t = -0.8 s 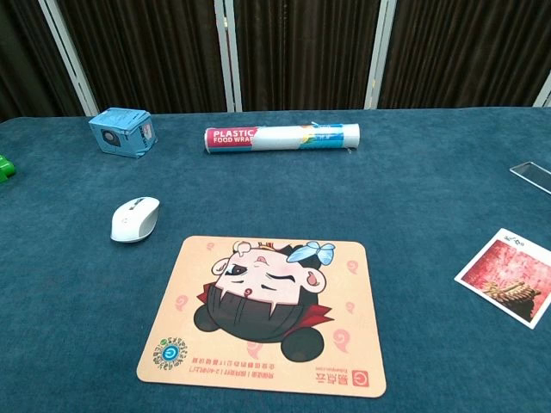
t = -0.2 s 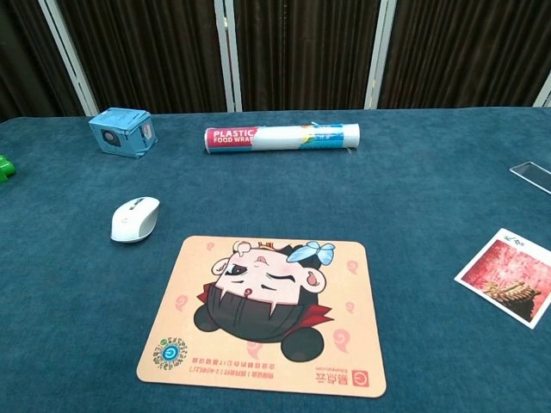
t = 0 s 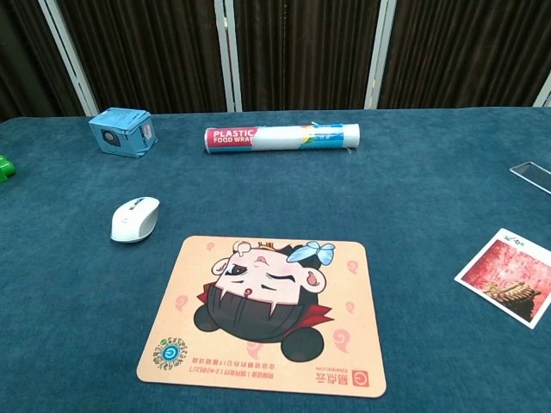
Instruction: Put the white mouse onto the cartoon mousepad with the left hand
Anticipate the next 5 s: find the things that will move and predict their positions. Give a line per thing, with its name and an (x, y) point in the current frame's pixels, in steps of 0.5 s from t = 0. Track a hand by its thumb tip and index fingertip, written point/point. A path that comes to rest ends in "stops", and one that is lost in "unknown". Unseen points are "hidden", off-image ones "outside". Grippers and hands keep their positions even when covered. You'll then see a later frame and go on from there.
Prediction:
white computer mouse: (135, 219) (135, 219) (135, 219) (135, 219) (135, 219) (135, 219) (135, 219) (136, 219) (138, 219) (142, 215) (162, 218)
left robot hand: outside outside (0, 159)/(101, 112) (59, 185)/(146, 167) (83, 197)/(168, 181) (100, 208)/(185, 201) (106, 214)/(185, 209) (111, 216)/(179, 214) (113, 220)/(170, 218) (117, 218)/(166, 217) (136, 220)/(184, 220)

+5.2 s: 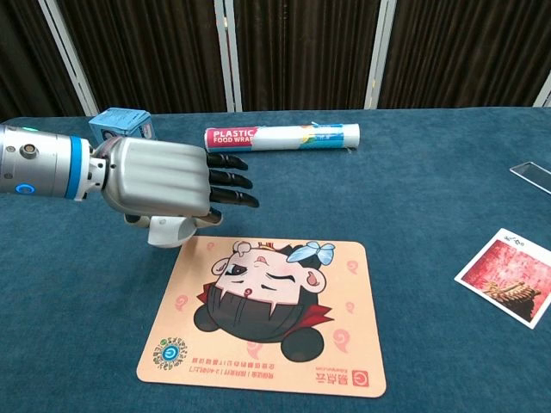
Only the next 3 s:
white computer mouse: (174, 220) (214, 269) (238, 293) (252, 291) stops
left robot hand: (147, 223)/(196, 223) (186, 274)/(238, 275) (212, 298)/(270, 299) (218, 290)/(323, 282) (199, 250)/(315, 224) (101, 211)/(196, 130) (13, 202)/(82, 82)

